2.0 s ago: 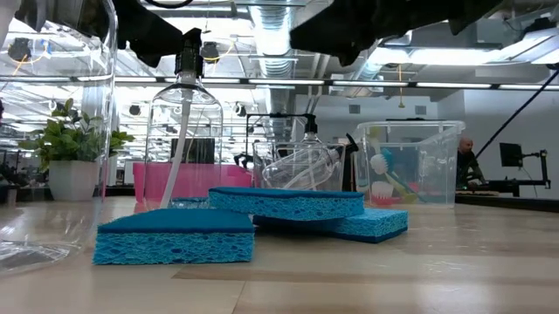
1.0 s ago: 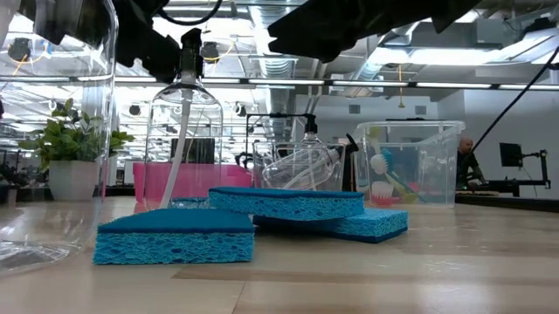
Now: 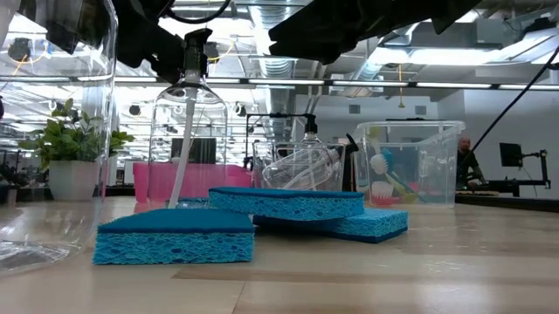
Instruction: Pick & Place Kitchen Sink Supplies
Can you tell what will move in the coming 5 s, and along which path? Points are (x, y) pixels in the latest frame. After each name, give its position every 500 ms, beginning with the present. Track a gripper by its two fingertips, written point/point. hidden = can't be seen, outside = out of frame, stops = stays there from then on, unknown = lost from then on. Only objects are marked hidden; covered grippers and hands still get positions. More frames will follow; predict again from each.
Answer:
clear soap dispenser with black pump: (189, 133) (189, 133) (197, 133) (208, 119) (225, 90) (247, 84) (267, 96) (288, 109) (284, 113) (280, 116) (267, 133)
robot's left gripper: (202, 66)/(176, 47) (208, 68)/(182, 51) (218, 64)/(194, 48) (220, 59)/(211, 54) (218, 11)/(211, 5) outside (279, 17)/(279, 14) (280, 60)/(281, 57) (280, 64)/(281, 61) (278, 71)/(280, 68) (277, 74)/(280, 69)
robot's right gripper: (272, 37)/(271, 49) (271, 35)/(270, 48) (271, 35)/(270, 48) (271, 36)/(271, 48) (312, 11)/(307, 27) (351, 45)/(352, 56) (355, 62)/(357, 71) (359, 58)/(359, 68) stops

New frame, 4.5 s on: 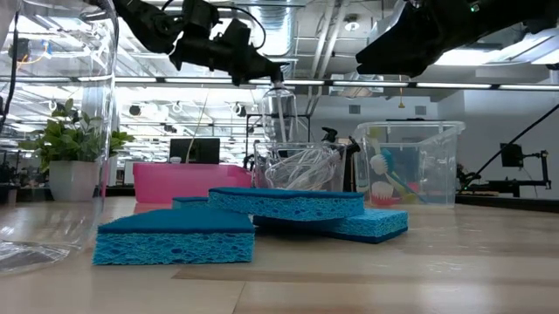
clear soap dispenser with black pump: (280, 116) (267, 133) (226, 158) (180, 181) (185, 181) (189, 181) stops
robot's left gripper: (278, 71)/(280, 68) (277, 74)/(280, 69) (277, 75)/(280, 68) outside outside (214, 115)/(218, 114) (196, 138)/(200, 136) (197, 137)/(202, 134) (199, 133)/(196, 136) (197, 135)/(191, 139) (184, 154)/(175, 158)
robot's right gripper: (358, 57)/(358, 67) (358, 57)/(358, 67) (358, 57)/(358, 67) (351, 31)/(352, 41) (347, 56)/(350, 62) (332, 91)/(335, 93) (336, 109)/(338, 111) (338, 115)/(342, 117) (343, 124)/(344, 121) (349, 133)/(348, 129) (351, 136)/(348, 129)

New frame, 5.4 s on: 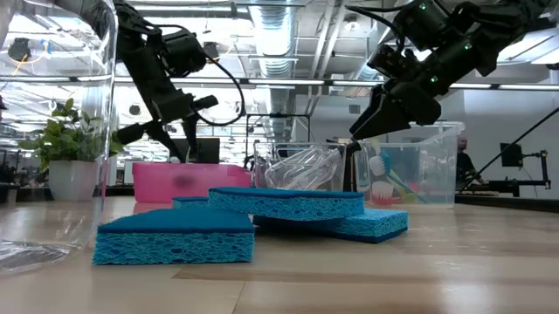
robot's left gripper: (195, 157)/(184, 163) (190, 175)/(178, 179) (192, 181)/(181, 184) (200, 178)/(189, 183) (205, 175)/(194, 180) (208, 172)/(197, 178) (212, 171)/(197, 179) (213, 166)/(199, 173) (225, 150)/(213, 159) (221, 158)/(208, 167) (218, 162)/(205, 170)

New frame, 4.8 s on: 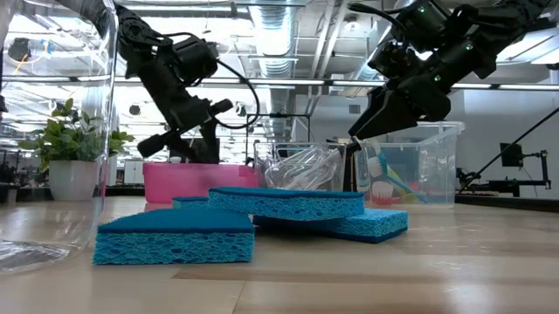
clear soap dispenser with black pump: (200, 181) (200, 181) (199, 179) (197, 172) (196, 176) (196, 180) (207, 180) (226, 180) stops
robot's left gripper: (218, 161)/(204, 169) (215, 173)/(202, 181) (215, 174)/(202, 182) (214, 176)/(200, 184) (208, 172)/(208, 173) (215, 118)/(214, 119) (213, 61)/(213, 61) (211, 27)/(211, 26) (193, 54)/(193, 54) (172, 95)/(172, 95) (165, 112)/(165, 111)
robot's right gripper: (355, 137)/(348, 132) (355, 137)/(348, 132) (355, 137)/(347, 133) (354, 136)/(347, 132) (354, 136)/(347, 132) (351, 132)/(344, 128) (336, 107)/(332, 105) (322, 74)/(321, 73) (278, 102)/(276, 99) (252, 128)/(242, 124) (248, 148)/(233, 144)

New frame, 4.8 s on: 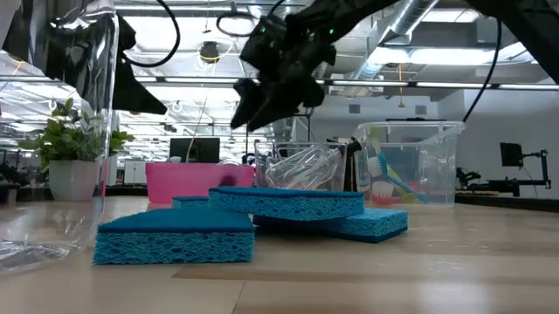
robot's left gripper: (166, 112)/(166, 112) (164, 115)/(164, 115) (166, 120)/(166, 120) (166, 121)/(166, 121) (165, 121)/(166, 121) (166, 121)/(166, 121) (169, 115)/(169, 115) (170, 113)/(170, 113) (172, 108)/(172, 108) (175, 102)/(175, 102) (186, 67)/(186, 67)
robot's right gripper: (254, 133)/(238, 130) (242, 158)/(230, 150) (246, 180)/(235, 171) (253, 187)/(237, 177) (246, 170)/(231, 158) (256, 150)/(245, 139) (236, 144)/(223, 128) (231, 149)/(213, 132) (237, 166)/(217, 150) (231, 136)/(216, 118) (266, 48)/(267, 38)

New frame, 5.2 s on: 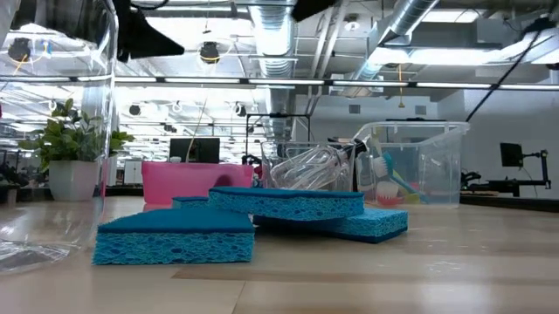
robot's left gripper: (184, 52)/(184, 52) (197, 26)/(197, 26) (228, 85)/(228, 85) (219, 123)/(219, 123) (222, 122)/(222, 122) (226, 124)/(220, 127) (225, 139)/(213, 147) (234, 135)/(223, 144) (235, 155)/(224, 163) (234, 159)/(221, 167) (231, 162)/(217, 170)
robot's right gripper: (296, 17)/(299, 19) (352, 24)/(358, 30) (371, 67)/(376, 71) (373, 89)/(379, 89) (376, 93)/(381, 92) (381, 102)/(386, 100) stops

